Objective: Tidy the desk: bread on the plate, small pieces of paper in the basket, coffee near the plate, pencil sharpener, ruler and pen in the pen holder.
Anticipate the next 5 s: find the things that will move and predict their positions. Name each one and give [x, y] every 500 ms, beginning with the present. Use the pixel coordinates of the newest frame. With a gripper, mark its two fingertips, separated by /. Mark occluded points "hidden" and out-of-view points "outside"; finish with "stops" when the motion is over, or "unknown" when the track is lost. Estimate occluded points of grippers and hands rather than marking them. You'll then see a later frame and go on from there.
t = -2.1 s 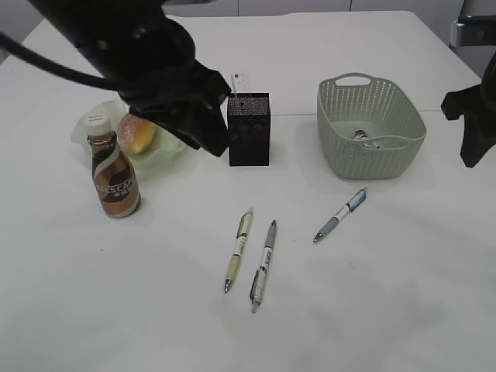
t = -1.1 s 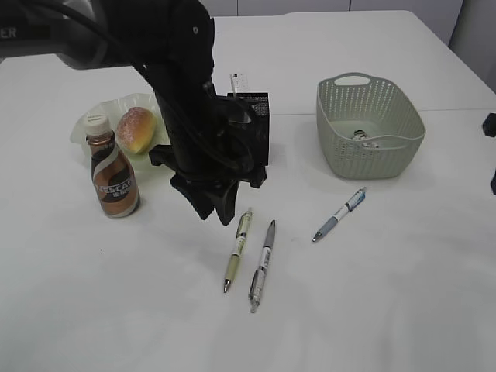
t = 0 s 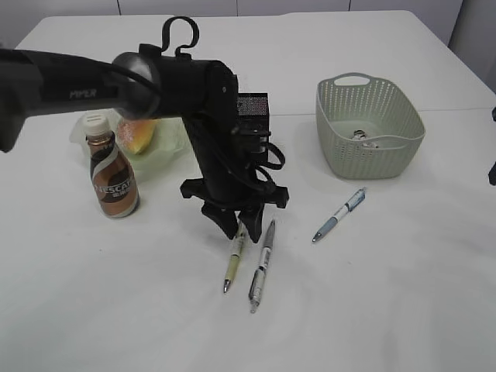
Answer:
pale yellow pen: [239, 250] [239, 250] [239, 250] [239, 251] [242, 252] [240, 247] [232, 217] [243, 153] [263, 75] [275, 35] [268, 42]
robot's left gripper: [241, 239]/[260, 242] [236, 235]/[255, 239] [235, 238]/[252, 241] [237, 243]/[252, 247] [249, 250]/[255, 252] [250, 250]/[254, 251] [239, 215]/[244, 217] [254, 137]/[258, 138] [281, 57]/[286, 58] [286, 20]/[290, 21] [282, 34]/[286, 34]

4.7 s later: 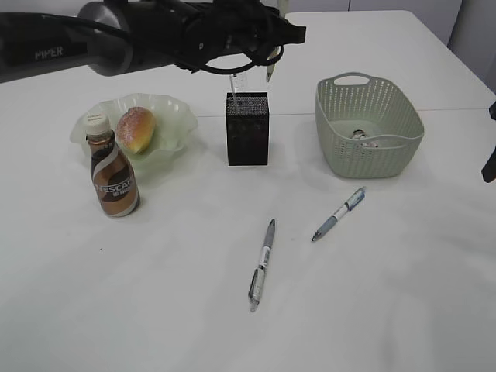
pale yellow pen: [277, 37] [263, 45] [257, 56] [256, 65] [255, 70] [257, 100] [258, 120] [258, 120] [258, 120] [258, 120] hidden
robot's left gripper: [289, 25]/[293, 26] [272, 37]/[276, 38] [268, 59]/[272, 59] [266, 66]/[269, 66] [263, 67]/[271, 68] [256, 72]/[274, 73] [241, 58]/[260, 60] [217, 48]/[238, 48] [189, 55]/[211, 56] [229, 95]/[252, 102] [240, 143]/[261, 150]
robot's right gripper: [491, 178]/outside [491, 178]/outside [491, 178]/outside [491, 178]/outside [491, 178]/outside [491, 161]/outside [490, 158]/outside [485, 155]/outside outside outside outside

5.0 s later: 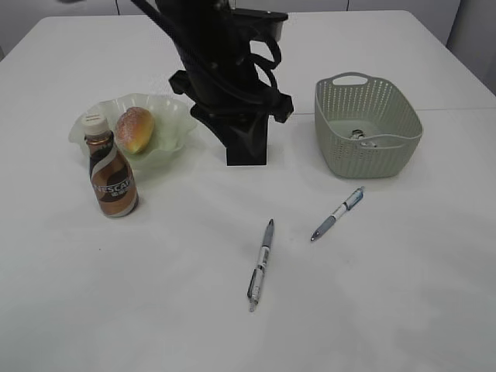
robot's left gripper: [240, 143]/[261, 150] [244, 156]/[265, 164] [246, 157]/[266, 166] [247, 151]/[264, 157] [232, 102]/[251, 108] [230, 94]/[249, 99] [217, 52]/[238, 57] [204, 29]/[226, 33] outside outside outside
robot's right gripper: outside outside outside [484, 162]/outside [392, 167]/[421, 184] [355, 160]/[378, 173] [342, 187]/[362, 201] [329, 192]/[347, 206] [339, 218]/[358, 230] [326, 192]/[343, 203] [327, 207]/[345, 217]

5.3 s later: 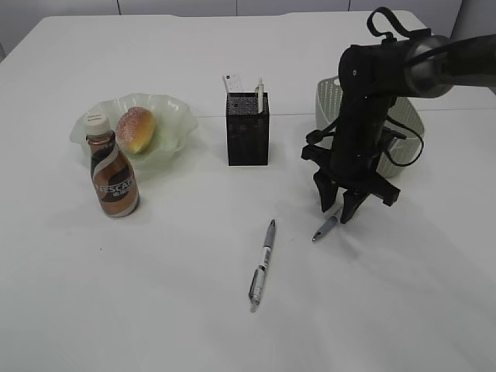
robot's right gripper: [326, 212]/[343, 222] [326, 215]/[344, 226] [333, 206]/[346, 213] [320, 197]/[332, 204] [309, 195]/[322, 203] [309, 180]/[322, 187] [310, 180]/[324, 187] [308, 179]/[327, 188] [308, 174]/[343, 190] [312, 209]/[350, 224] [320, 209]/[359, 225]

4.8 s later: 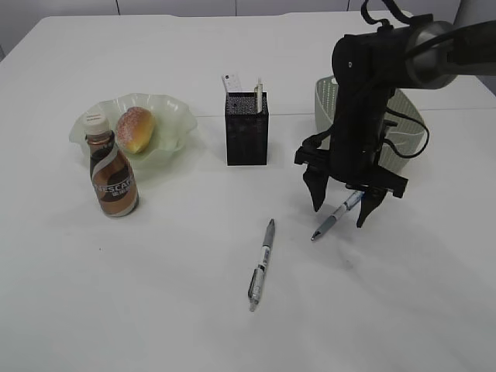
robot's right gripper: [318, 211]/[357, 225] [321, 209]/[359, 225] [324, 216]/[357, 230] [323, 211]/[355, 225] [322, 215]/[353, 229] [323, 217]/[353, 231] [323, 217]/[353, 231] [325, 222]/[355, 236] [322, 224]/[352, 239] [325, 226]/[347, 237] [336, 230]/[345, 233]

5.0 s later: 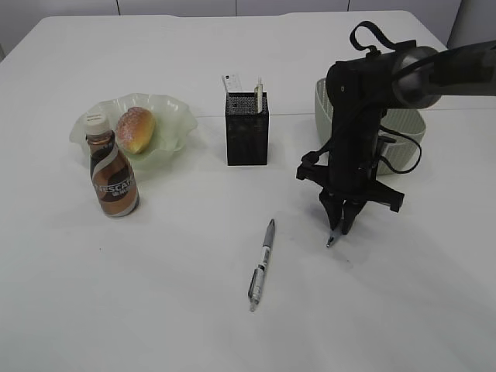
blue pen: [343, 218] [342, 216] [332, 201] [319, 152] [303, 81] [286, 13] [294, 2] [283, 13] [271, 29] [262, 38] [259, 47]
robot's right gripper: [336, 230]/[345, 233] [336, 232]/[344, 233] [329, 223]/[337, 222] [310, 156]/[318, 154] [311, 41]/[320, 38] [278, 21]/[287, 18] [294, 3]/[302, 2] [276, 17]/[283, 16] [262, 41]/[269, 40] [256, 57]/[262, 55] [253, 75]/[260, 74]

